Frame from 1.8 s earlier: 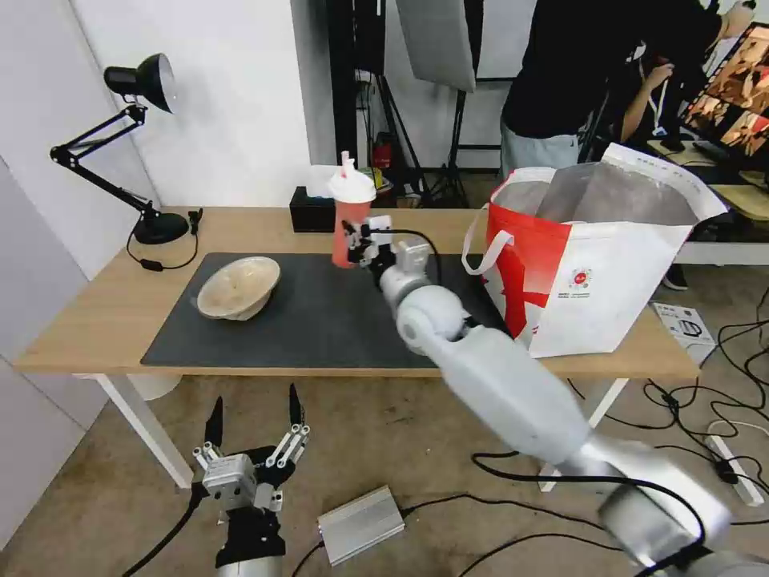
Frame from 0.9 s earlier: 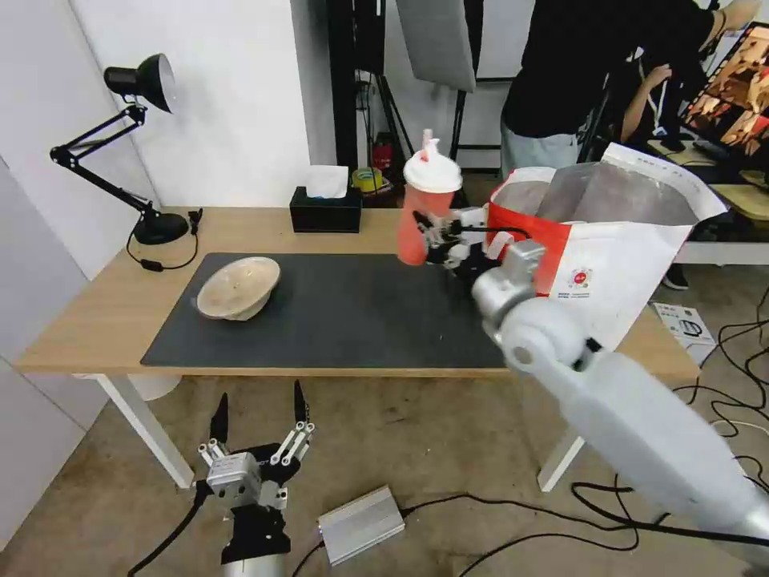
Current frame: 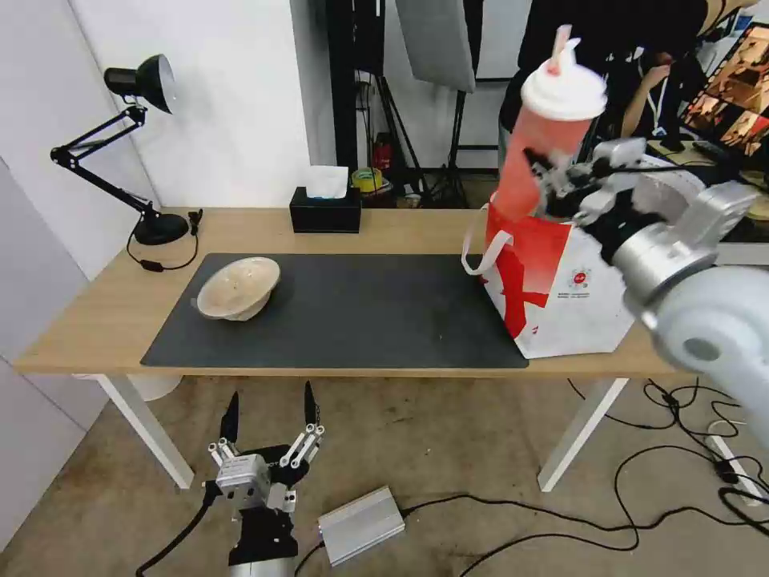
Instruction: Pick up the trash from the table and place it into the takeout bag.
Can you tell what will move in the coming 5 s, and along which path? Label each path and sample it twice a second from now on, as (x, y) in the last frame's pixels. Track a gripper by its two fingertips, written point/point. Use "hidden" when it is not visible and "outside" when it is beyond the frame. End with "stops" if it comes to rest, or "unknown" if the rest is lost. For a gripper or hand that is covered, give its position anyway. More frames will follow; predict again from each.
red drink cup with white lid and straw: (546, 141) (603, 105) (626, 115) (619, 143) hidden hidden hidden hidden hidden hidden hidden
robot's left gripper: (235, 399)/(309, 386) (236, 400)/(311, 387) (235, 400)/(310, 387) (230, 400)/(306, 387) (229, 400)/(305, 386) (227, 399)/(305, 386) (228, 398)/(305, 385) (226, 397)/(304, 384) (224, 398)/(303, 385) stops
robot's right gripper: (534, 149)/(531, 150) (591, 116)/(588, 116) (611, 130)/(608, 130) (608, 155)/(605, 155) (597, 171)/(589, 171) (601, 179)/(565, 180) (611, 185)/(556, 191) (617, 176)/(559, 184) (616, 179)/(557, 189) (607, 159)/(546, 163) (610, 184)/(543, 182)

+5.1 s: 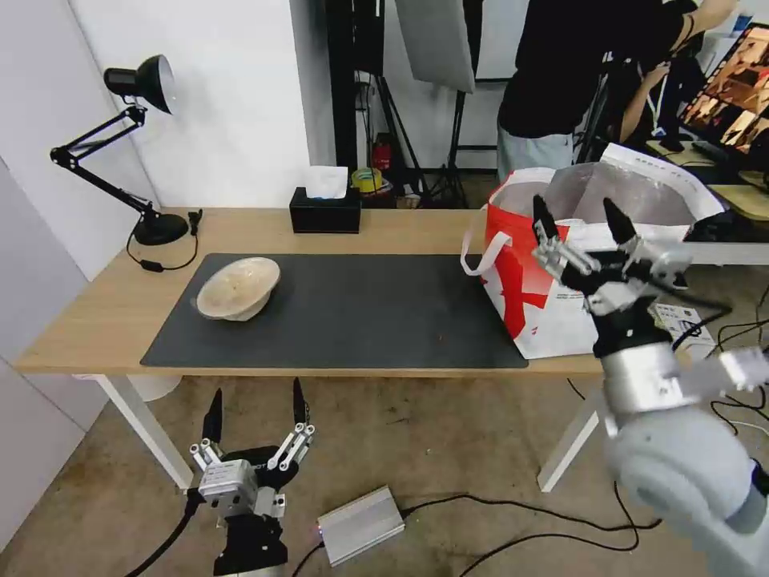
robot's left gripper: (219, 396)/(299, 382) (219, 396)/(299, 381) (221, 396)/(301, 382) (224, 396)/(303, 383) (225, 396)/(303, 383) (225, 397)/(303, 383) (207, 389)/(284, 371) (155, 393)/(217, 357) (141, 381)/(180, 334) (152, 362)/(178, 312) (165, 358)/(193, 309)
robot's right gripper: (608, 195)/(540, 193) (590, 270)/(519, 272) (577, 333)/(507, 336) (578, 361)/(507, 362) (564, 378)/(494, 380) stops

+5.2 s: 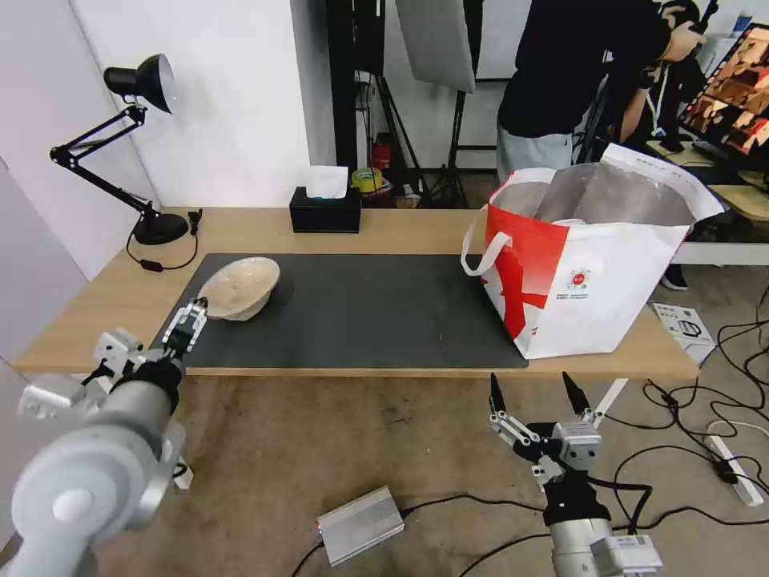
robot's left gripper: (178, 350)/(203, 300) (203, 341)/(227, 293) (205, 340)/(231, 293) (206, 338)/(230, 293) (214, 336)/(238, 293) (219, 323)/(242, 280) (216, 319)/(238, 275) (210, 317)/(231, 274) (209, 321)/(230, 278) (216, 320)/(236, 277) (222, 319)/(241, 277)

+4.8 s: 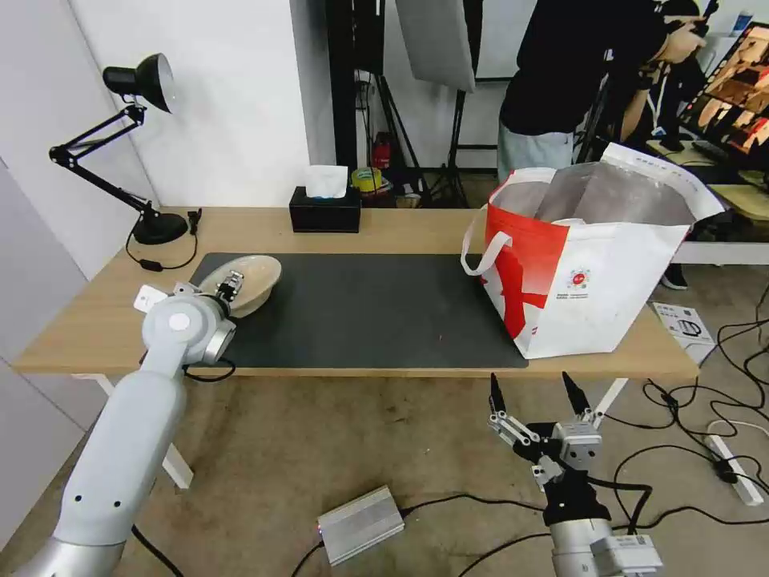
beige paper bowl: (239, 286) (240, 285) (245, 281) (242, 279) (251, 253) (284, 202) (330, 159) (400, 150) (448, 149) (494, 153) (528, 158)
robot's left gripper: (220, 320)/(239, 277) (225, 310)/(239, 280) (228, 305)/(231, 299) (220, 301)/(220, 301) (233, 266)/(233, 266) (250, 232)/(250, 232) (299, 189)/(299, 189) (362, 179)/(363, 179) (412, 171)/(412, 171) (460, 177)/(460, 177) (486, 171)/(486, 171)

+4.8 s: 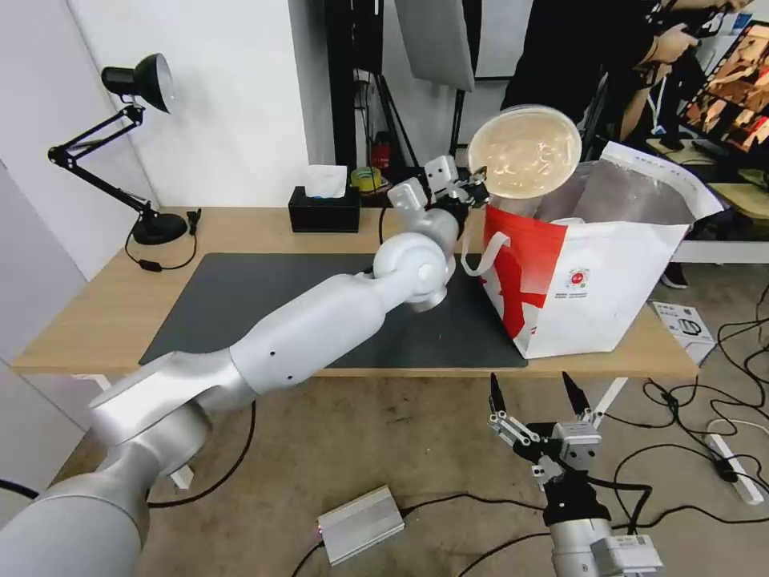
beige paper bowl: (524, 154) (534, 164) (549, 176) (552, 188) (535, 215) hidden hidden hidden hidden hidden hidden
robot's left gripper: (484, 169)/(484, 169) (487, 176)/(488, 176) (507, 177)/(507, 177) (524, 181)/(524, 181) (502, 169)/(531, 177) (495, 145)/(553, 161) (440, 144)/(500, 156) (368, 190)/(426, 198) (320, 227)/(381, 237) (256, 276)/(324, 282) (216, 325)/(291, 324)

